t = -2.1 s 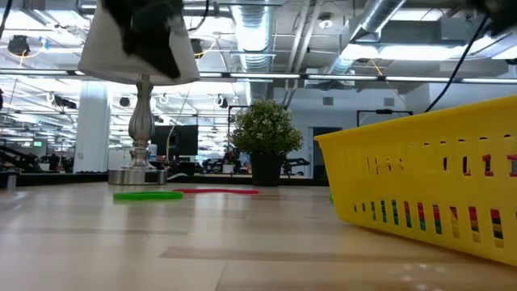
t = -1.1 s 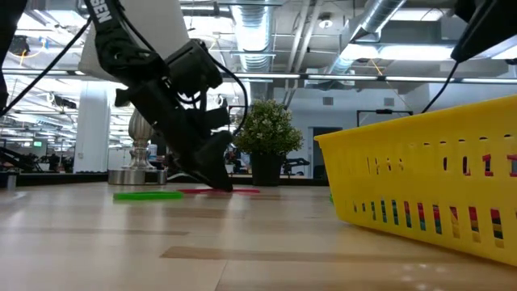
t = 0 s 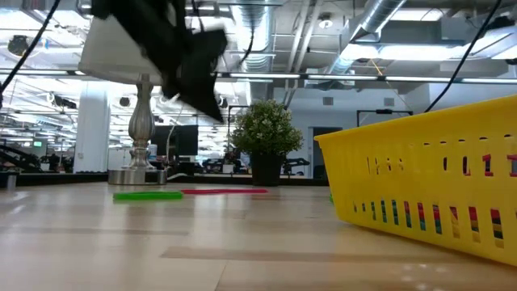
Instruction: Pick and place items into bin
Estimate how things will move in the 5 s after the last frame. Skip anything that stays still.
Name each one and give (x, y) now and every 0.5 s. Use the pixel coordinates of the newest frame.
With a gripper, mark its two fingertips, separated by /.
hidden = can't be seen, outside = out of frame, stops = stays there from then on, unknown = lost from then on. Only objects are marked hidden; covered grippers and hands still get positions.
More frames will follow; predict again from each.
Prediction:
red rubber band: (223, 192) (223, 192) (224, 191) (225, 190) (245, 171) (347, 19) (364, 88) (385, 101) (398, 109) hidden hidden
yellow plastic basket: (428, 178) (428, 178) (428, 178) (428, 178) (428, 178) (428, 178) (429, 178) (436, 178) stops
robot's left gripper: (225, 122)/(227, 122) (202, 167)/(211, 166) (202, 189)/(211, 191) (206, 204)/(210, 205) (262, 150)/(262, 150) outside outside outside outside outside outside

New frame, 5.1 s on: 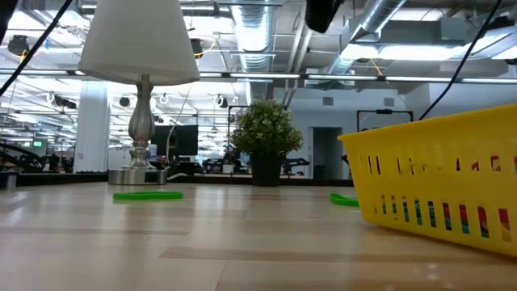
green rubber band: (148, 196) (148, 196) (148, 196) (148, 196) (149, 196) (154, 196) hidden (490, 86) hidden hidden hidden
robot's left gripper: outside outside (152, 23)/(152, 20) (149, 136)/(149, 131) (141, 204)/(142, 204) (158, 194)/(158, 194) outside outside (461, 142)/(487, 129) outside outside
robot's right gripper: outside outside outside (397, 100)/(395, 104) (373, 118)/(372, 120) (367, 111)/(367, 113) (367, 110)/(366, 113) (368, 110)/(367, 113) (373, 114)/(372, 117) (365, 171)/(364, 172) (359, 187)/(357, 188)

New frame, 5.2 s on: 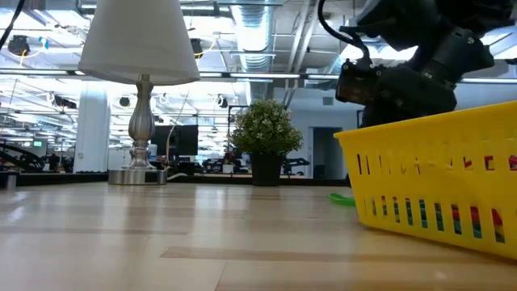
green rubber band: (347, 200) (343, 187) (338, 174) (425, 25) (511, 37) hidden hidden hidden hidden hidden hidden
robot's left gripper: outside outside outside outside outside outside outside (93, 18)/(91, 8) outside outside outside
robot's right gripper: (351, 178)/(350, 180) (343, 205)/(342, 206) (329, 192)/(329, 192) outside outside outside/(515, 28) outside outside/(476, 5) (489, 3)/(472, 18) outside/(471, 4) outside/(465, 9)

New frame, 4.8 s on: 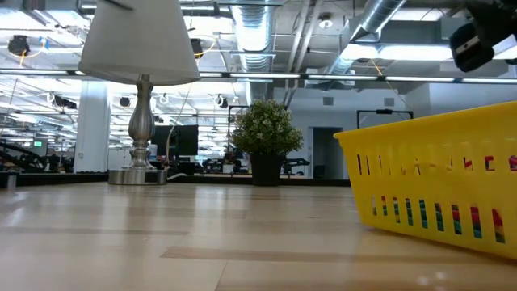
robot's left gripper: outside (133, 8)/outside (139, 28)/(133, 22) (133, 39)/(127, 32) (134, 73)/(127, 68) (139, 78)/(136, 74) stops
robot's right gripper: outside/(473, 3) (453, 18)/(442, 28) (449, 21)/(439, 31) (449, 23)/(439, 33) stops

